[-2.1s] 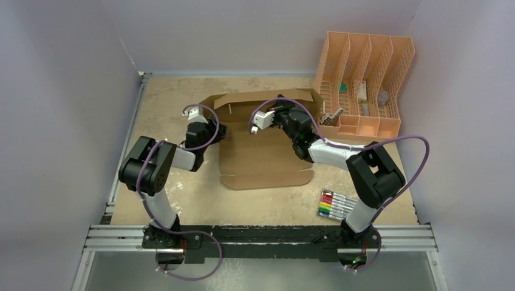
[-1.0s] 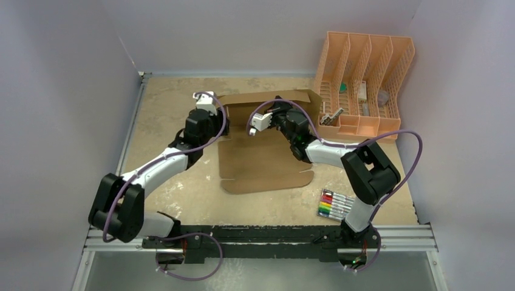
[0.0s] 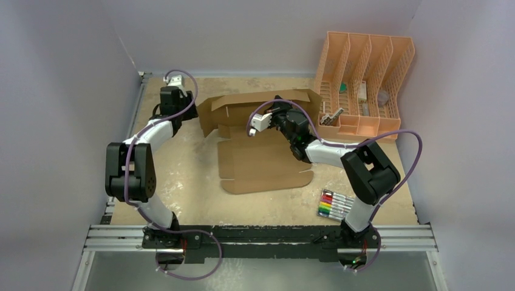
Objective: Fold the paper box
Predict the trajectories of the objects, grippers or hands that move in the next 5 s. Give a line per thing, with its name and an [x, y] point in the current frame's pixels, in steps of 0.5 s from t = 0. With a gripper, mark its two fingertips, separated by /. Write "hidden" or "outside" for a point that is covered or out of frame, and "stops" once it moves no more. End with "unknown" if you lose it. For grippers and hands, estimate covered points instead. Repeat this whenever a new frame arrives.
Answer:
brown cardboard box: [262, 138] [265, 138] [268, 139] [274, 140] [274, 140] [274, 141] [274, 142] [274, 144] [273, 145] [270, 148] [267, 148]
robot's left gripper: [188, 111]/[197, 109] [205, 115]/[213, 115] [210, 118]/[217, 118] [222, 129]/[228, 130] [219, 128]/[228, 129] [218, 133]/[229, 134] [221, 133]/[232, 133] [221, 132]/[233, 134] [220, 133]/[233, 136] [221, 133]/[235, 138] [216, 133]/[231, 137]
robot's right gripper: [275, 96]/[275, 96] [276, 96]/[276, 96] [280, 94]/[280, 94] [275, 95]/[275, 95] [274, 96]/[274, 96] [275, 99]/[275, 99] [276, 99]/[276, 99] [277, 102]/[277, 102] [277, 105]/[277, 105] [274, 108]/[274, 108] [270, 108]/[270, 108]

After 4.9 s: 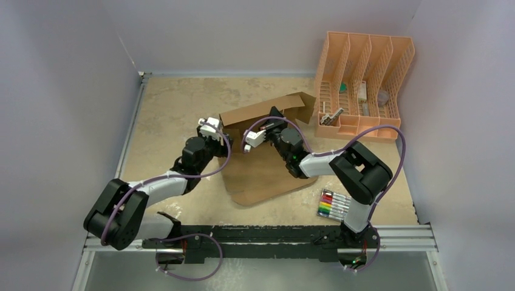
brown cardboard box: [268, 149] [262, 146] [256, 143] [253, 142] [246, 142] [243, 145] [247, 145] stops
robot's left gripper: [217, 134]/[232, 138] [214, 132]/[228, 134] [214, 124]/[225, 124] [211, 123]/[214, 122] [202, 120]/[204, 119] [198, 127]/[201, 125] [193, 132]/[207, 126] [191, 133]/[212, 129] [197, 126]/[217, 127] [212, 114]/[225, 116] [211, 115]/[218, 116]
robot's right gripper: [271, 108]/[271, 108] [267, 108]/[267, 108] [264, 109]/[264, 109] [260, 110]/[260, 110] [255, 111]/[255, 111] [252, 116]/[252, 116] [257, 110]/[257, 110] stops

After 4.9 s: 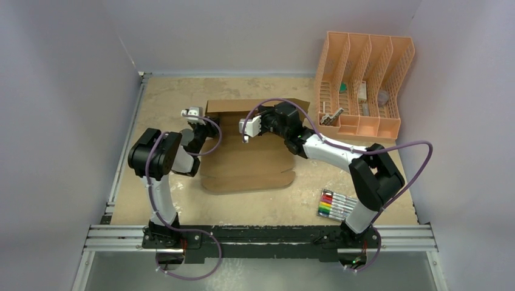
robot's left gripper: [211, 115]/[219, 116] [208, 118]/[214, 117] [199, 121]/[205, 118] [196, 125]/[204, 118] [191, 130]/[205, 123] [195, 136]/[211, 131] [176, 121]/[198, 111] [182, 88]/[206, 83] [191, 81]/[215, 80] [191, 96]/[211, 91] [202, 109]/[221, 104]
robot's right gripper: [259, 107]/[259, 107] [259, 108]/[259, 108] [257, 109]/[257, 109] [256, 109]/[256, 109] [257, 109]/[257, 109] [260, 107]/[260, 107] [263, 111]/[264, 107] [267, 124]/[272, 101] [294, 99]/[315, 81] [303, 100]/[325, 90] [292, 101]/[312, 92]

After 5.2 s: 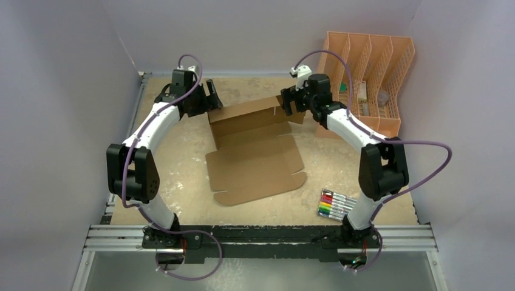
brown cardboard box: [255, 150] [249, 153] [249, 152] [249, 152] [249, 152] [249, 153] [248, 154] [247, 154] [247, 154] [247, 155] [244, 158]
robot's left gripper: [204, 111]/[222, 105] [204, 115]/[221, 109] [192, 107]/[211, 102] [190, 107]/[209, 102] [183, 114]/[202, 106] [191, 124]/[208, 114] stops
robot's right gripper: [284, 105]/[303, 96] [279, 105]/[299, 95] [292, 106]/[312, 103] [276, 123]/[290, 125] [272, 124]/[283, 126] [274, 125]/[277, 126] [264, 124]/[267, 124] [263, 127]/[268, 124] [283, 111]/[295, 103] [284, 108]/[290, 103] [282, 118]/[283, 117]

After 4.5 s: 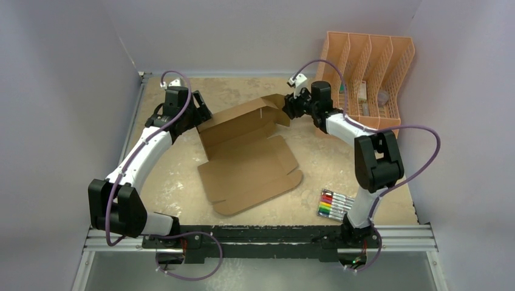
brown cardboard box: [247, 154] [244, 157] [242, 160] [240, 162] [240, 162] [240, 162] [240, 162] [239, 162] [237, 164] [235, 165] [232, 164]
robot's left gripper: [193, 122]/[210, 114] [193, 122]/[210, 113] [192, 123]/[208, 114] [191, 121]/[207, 113] [190, 119]/[208, 112] [190, 117]/[208, 112] [189, 116]/[208, 111] [190, 116]/[208, 111] [192, 120]/[209, 113] [186, 117]/[204, 111] [201, 120]/[222, 121]
robot's right gripper: [283, 108]/[291, 102] [281, 117]/[282, 117] [286, 122]/[286, 122] [287, 128]/[288, 127] [286, 127]/[294, 122] [285, 110]/[294, 101] [277, 107]/[284, 97] [268, 115]/[272, 107] [268, 116]/[272, 111] [269, 117]/[274, 114] [271, 119]/[276, 115]

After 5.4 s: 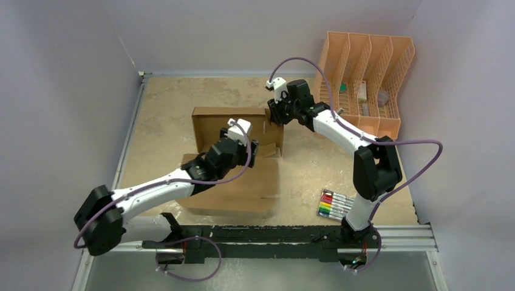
brown cardboard box: [231, 162] [231, 162] [231, 162] [230, 158] [229, 156] [227, 149] [226, 137] [225, 125] [221, 132] [220, 137] [220, 137]
robot's left gripper: [237, 141]/[256, 148] [256, 145]/[273, 154] [259, 150]/[275, 158] [259, 148]/[268, 149] [244, 146]/[255, 143] [253, 149]/[271, 152] [258, 144]/[270, 147] [253, 143]/[259, 143] [247, 135]/[257, 133] [239, 133]/[253, 131] [242, 142]/[259, 149]
robot's right gripper: [271, 119]/[276, 115] [272, 119]/[276, 115] [272, 119]/[276, 115] [272, 120]/[277, 117] [273, 124]/[276, 122] [274, 124]/[275, 122] [274, 124]/[275, 123] [273, 124]/[274, 124] stops

